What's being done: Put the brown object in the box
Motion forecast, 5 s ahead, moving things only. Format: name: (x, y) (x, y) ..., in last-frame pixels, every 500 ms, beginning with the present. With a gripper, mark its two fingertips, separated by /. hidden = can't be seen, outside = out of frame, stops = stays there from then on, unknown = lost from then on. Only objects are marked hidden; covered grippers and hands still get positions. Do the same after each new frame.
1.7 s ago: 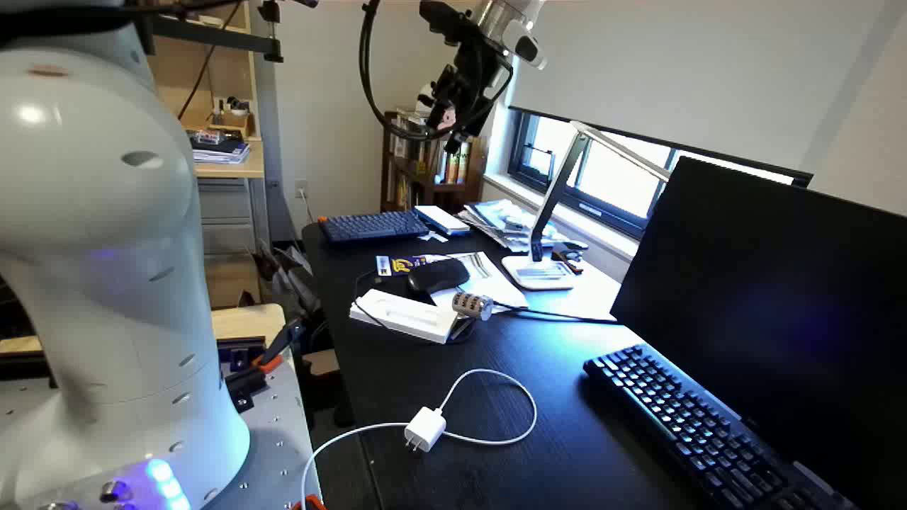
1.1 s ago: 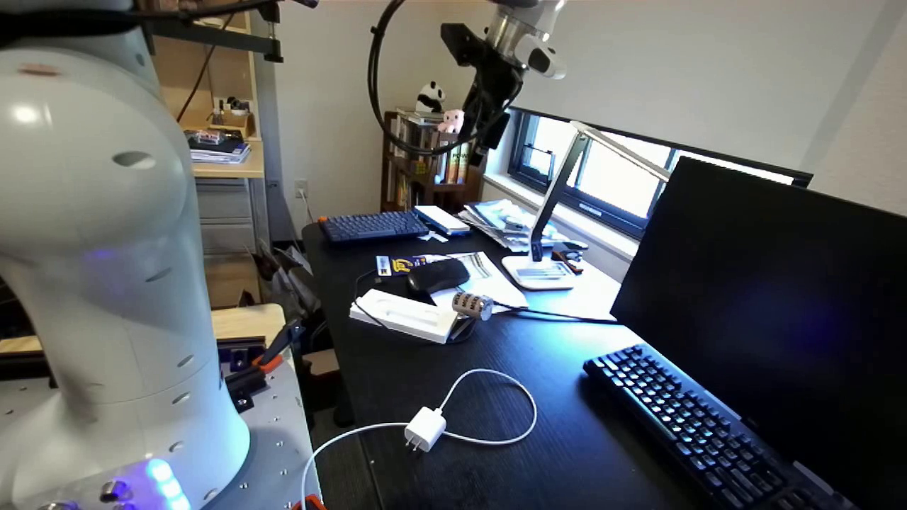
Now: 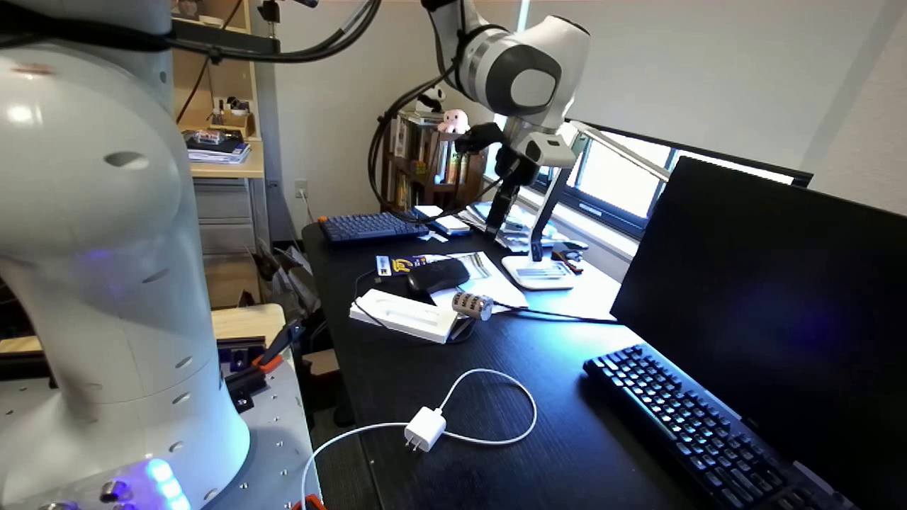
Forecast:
brown printed roll: (472, 305) (472, 305) (472, 305) (472, 305) (472, 304) (474, 293) (476, 268) (496, 260) (518, 259) (518, 260) (587, 310)
black two-finger gripper: (490, 237)/(499, 225) (470, 272)/(486, 261) (469, 288)/(485, 275) (469, 302)/(486, 287) (470, 314)/(485, 297) (473, 303)/(482, 289) (474, 279)/(483, 265) (492, 272)/(505, 258) (511, 272)/(529, 258) (510, 274)/(529, 260) (568, 324)/(607, 310)

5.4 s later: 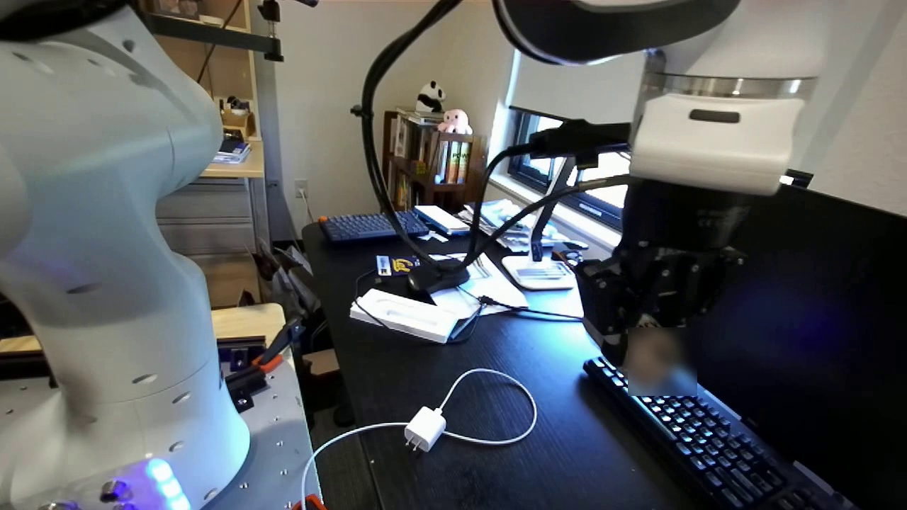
brown printed roll: (642, 350) (712, 410) (714, 404) hidden hidden hidden hidden hidden hidden hidden hidden
black two-finger gripper: (615, 364)/(669, 350) (682, 429)/(746, 407) (685, 422)/(748, 401) outside outside outside outside outside outside (660, 399)/(779, 394) (541, 345)/(617, 326)

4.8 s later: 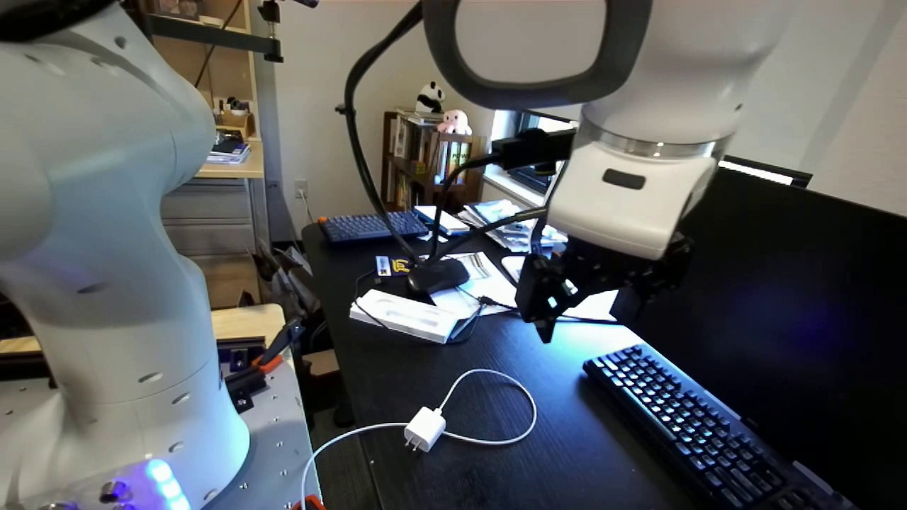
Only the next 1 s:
black two-finger gripper: (546, 341)/(622, 322) (534, 351)/(609, 332) (523, 361)/(597, 343)

